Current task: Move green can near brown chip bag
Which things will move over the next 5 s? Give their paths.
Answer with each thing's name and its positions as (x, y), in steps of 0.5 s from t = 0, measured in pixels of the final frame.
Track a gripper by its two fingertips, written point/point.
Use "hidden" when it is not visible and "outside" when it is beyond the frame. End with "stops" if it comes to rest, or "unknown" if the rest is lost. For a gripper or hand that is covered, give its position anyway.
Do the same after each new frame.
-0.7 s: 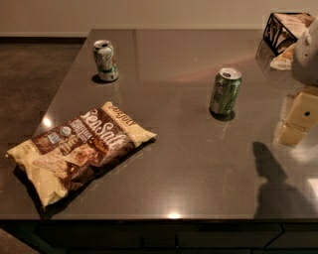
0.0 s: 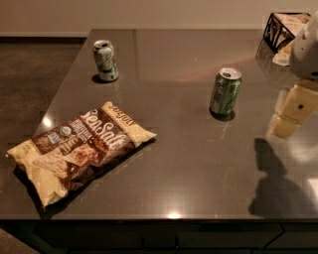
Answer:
green soda can: (226, 92) (226, 92) (226, 92) (226, 92) (224, 91) (223, 91) (210, 94) (192, 99) (174, 104) (167, 109) (164, 111)
robot gripper: (275, 136)/(275, 61) (249, 119)/(261, 67) (223, 101)/(247, 74) (215, 97)/(238, 74) (213, 94)/(232, 76) (214, 91)/(227, 80) (203, 94)/(214, 84) (185, 100)/(195, 90) (168, 106)/(177, 95) (160, 112)/(170, 102) (158, 115)/(167, 104)

